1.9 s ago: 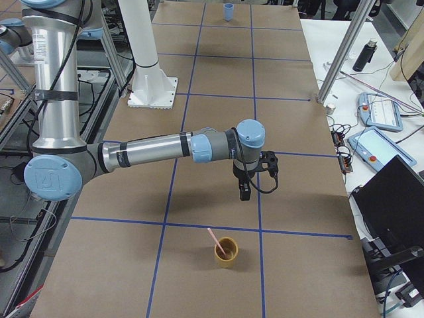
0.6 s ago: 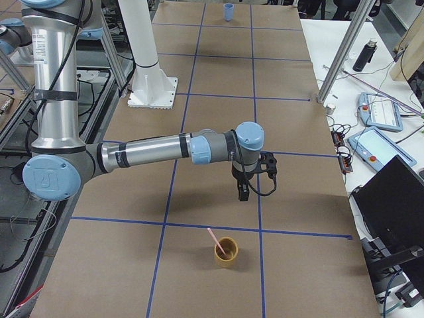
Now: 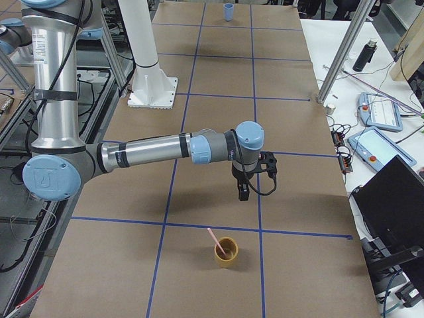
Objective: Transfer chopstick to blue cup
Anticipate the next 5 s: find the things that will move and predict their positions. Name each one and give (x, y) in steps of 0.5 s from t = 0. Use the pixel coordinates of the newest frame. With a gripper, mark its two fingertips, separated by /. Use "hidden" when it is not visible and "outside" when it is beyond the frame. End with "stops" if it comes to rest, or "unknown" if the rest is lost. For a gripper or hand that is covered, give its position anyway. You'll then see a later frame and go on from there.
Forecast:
blue cup: (228, 12) (228, 12) (228, 12) (228, 12) (228, 12) (228, 12) (230, 13) (237, 17) (244, 21) (242, 43) (245, 63)
robot's left gripper: (237, 0)/(236, 5) (233, 3)/(231, 8) (231, 5)/(229, 10) (229, 7)/(228, 12) (228, 8)/(227, 12) (228, 10)/(228, 12) (229, 11)/(229, 11) (235, 4)/(235, 4) (245, 14)/(245, 14) (243, 41)/(243, 41) (247, 62)/(247, 63)

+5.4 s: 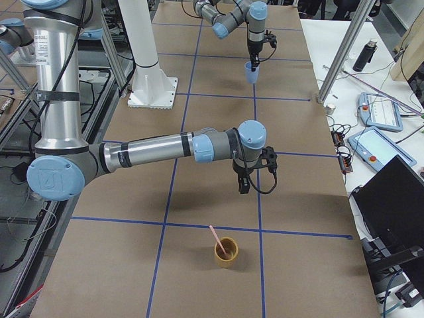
blue cup: (251, 73) (249, 81) (247, 87) (245, 88) (244, 89) stops
robot's left gripper: (253, 72)/(253, 73) (249, 85)/(249, 85) (248, 86)/(248, 87) (246, 88)/(246, 88) (244, 89)/(244, 90) (241, 86)/(243, 91) (241, 59)/(245, 67) (244, 45)/(246, 53) stops
robot's right gripper: (238, 169)/(242, 190) (238, 169)/(241, 190) (237, 170)/(241, 191) (237, 171)/(240, 191) (237, 170)/(240, 191) (238, 170)/(241, 191) (239, 170)/(242, 191) (236, 193)/(237, 218) (224, 218)/(223, 244) (222, 222)/(219, 247) (220, 224)/(216, 245)

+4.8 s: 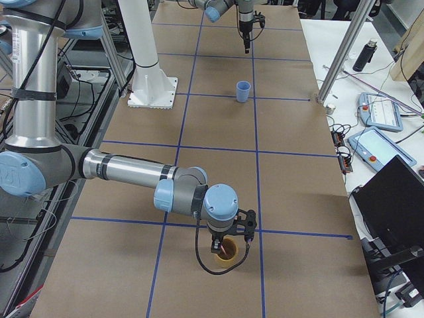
pink chopstick: (220, 244) (220, 245) (223, 241) (227, 235) (229, 228) (228, 218) (228, 208) (242, 172) (257, 133) (265, 101) (259, 80)
yellow cup: (226, 252) (226, 252) (230, 249) (234, 245) (236, 243) stops
robot's left gripper: (245, 47)/(247, 55) (245, 47)/(246, 55) (245, 46)/(246, 54) (245, 46)/(246, 54) (245, 47)/(246, 55) (245, 47)/(247, 55) (246, 44)/(247, 52) (249, 33)/(248, 41) (253, 17)/(251, 25) (253, 11)/(250, 19) (253, 10)/(250, 19)
robot's right gripper: (221, 222)/(217, 245) (217, 231)/(216, 239) (217, 232)/(216, 235) (220, 229)/(219, 231) (223, 221)/(222, 223) (218, 213)/(217, 215) (220, 200)/(219, 202) (244, 161)/(244, 163) (259, 124)/(258, 126) (261, 91)/(261, 92) (255, 68)/(255, 70)

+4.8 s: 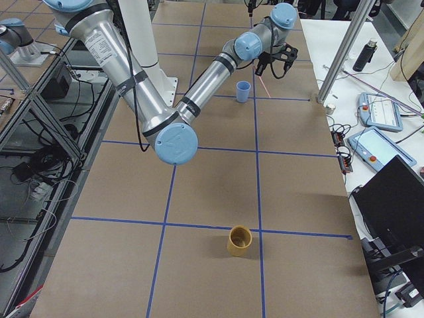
pink chopstick: (263, 84) (250, 73) (243, 73) (242, 76) (243, 81) (242, 84) (239, 85) stops
robot's left gripper: (253, 10)/(250, 18) (253, 10)/(250, 19) (253, 11)/(250, 19) (253, 11)/(250, 19) (252, 11)/(249, 19) (252, 11)/(249, 19) (252, 11)/(249, 19) (253, 11)/(250, 19) (254, 9)/(251, 17) (256, 4)/(253, 11) outside/(252, 1)
robot's right gripper: (259, 74)/(258, 76) (247, 61)/(246, 62) (239, 60)/(238, 62) (241, 66)/(241, 68) (240, 68)/(240, 70) (241, 72)/(240, 75) (244, 66)/(239, 79) (252, 87)/(246, 102) (255, 126)/(253, 144) (247, 170)/(249, 190) (246, 181)/(249, 202)

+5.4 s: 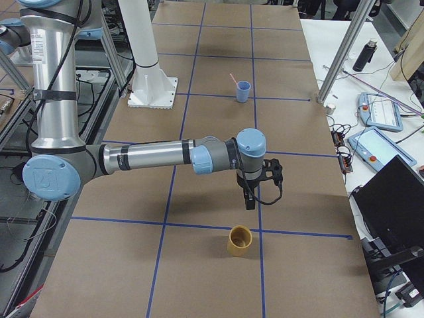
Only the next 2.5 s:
robot's left gripper: outside outside/(257, 3) (256, 2)/(255, 8) (252, 2)/(250, 7) outside/(243, 5) outside/(237, 3)

